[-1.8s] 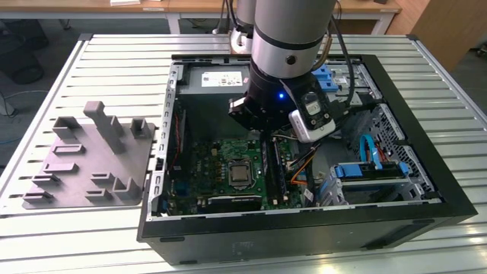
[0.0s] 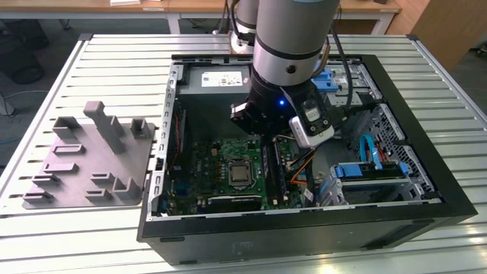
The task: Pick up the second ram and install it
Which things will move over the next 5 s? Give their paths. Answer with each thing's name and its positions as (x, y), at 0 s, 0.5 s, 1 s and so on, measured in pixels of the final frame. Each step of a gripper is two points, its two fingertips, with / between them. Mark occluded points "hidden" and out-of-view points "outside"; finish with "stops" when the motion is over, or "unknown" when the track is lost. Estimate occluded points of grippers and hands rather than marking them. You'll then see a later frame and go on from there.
RAM stick: (269, 157) (269, 158) (269, 158) (269, 159) (269, 161) (269, 163) (269, 164) (269, 165) stops
gripper: (268, 145)/(266, 145) (268, 146)/(266, 146) (268, 146)/(266, 146) (268, 147)/(266, 147) (268, 149)/(266, 149) (268, 151)/(266, 151) (268, 153)/(266, 153) (268, 153)/(267, 153) (269, 155)/(267, 155) stops

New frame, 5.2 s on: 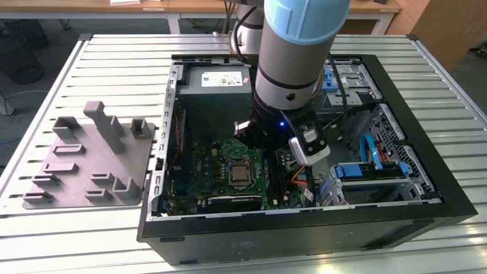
gripper: (269, 157)/(267, 157) (269, 158)/(267, 158) (269, 158)/(267, 158) (269, 159)/(267, 159) (269, 160)/(267, 160) (271, 161)/(269, 161) (272, 164)/(270, 164) (273, 165)/(271, 166) stops

